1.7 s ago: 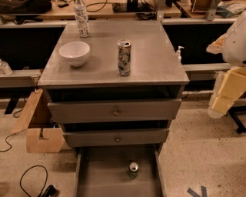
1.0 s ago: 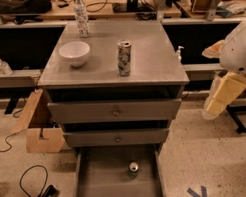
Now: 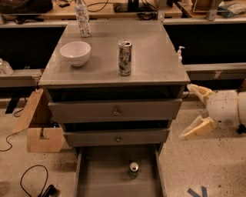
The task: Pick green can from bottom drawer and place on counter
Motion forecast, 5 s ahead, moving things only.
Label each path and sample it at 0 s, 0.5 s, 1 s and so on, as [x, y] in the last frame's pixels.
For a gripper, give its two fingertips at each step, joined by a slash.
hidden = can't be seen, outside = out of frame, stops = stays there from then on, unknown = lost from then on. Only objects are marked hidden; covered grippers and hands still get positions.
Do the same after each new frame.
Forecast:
robot gripper with yellow fingers: [188, 86]/[180, 137] [188, 94]/[181, 146] [178, 110]/[171, 161] [161, 131]/[156, 178] [154, 143]/[149, 186] [150, 147]/[145, 188] [146, 148]/[141, 185] [141, 150]/[137, 183] [137, 153]/[134, 181] [131, 158]/[130, 179] [129, 163]/[127, 177]

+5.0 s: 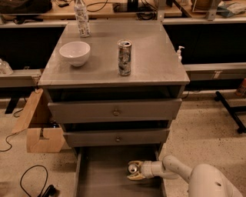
green can: [133, 172] [142, 170] [154, 158] [168, 141] [182, 124] [192, 105] [203, 87] [198, 64] [189, 37] [187, 24] [176, 22]
robot gripper with yellow fingers: [129, 163]/[127, 177] [138, 160]/[136, 174] [150, 147]/[149, 161] [164, 129]/[162, 143] [178, 111]/[176, 125] [189, 92]/[186, 106] [201, 72]/[196, 86] [195, 49]/[192, 60] [186, 24]/[182, 32] [184, 11]/[179, 19] [173, 9]/[168, 16]

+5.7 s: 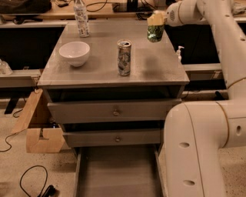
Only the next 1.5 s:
green can: [156, 27] [149, 32] [146, 34] [146, 35]
robot gripper with yellow fingers: [153, 14]/[148, 21] [146, 19]/[140, 26] [143, 22]/[138, 28] [143, 22]/[137, 29]

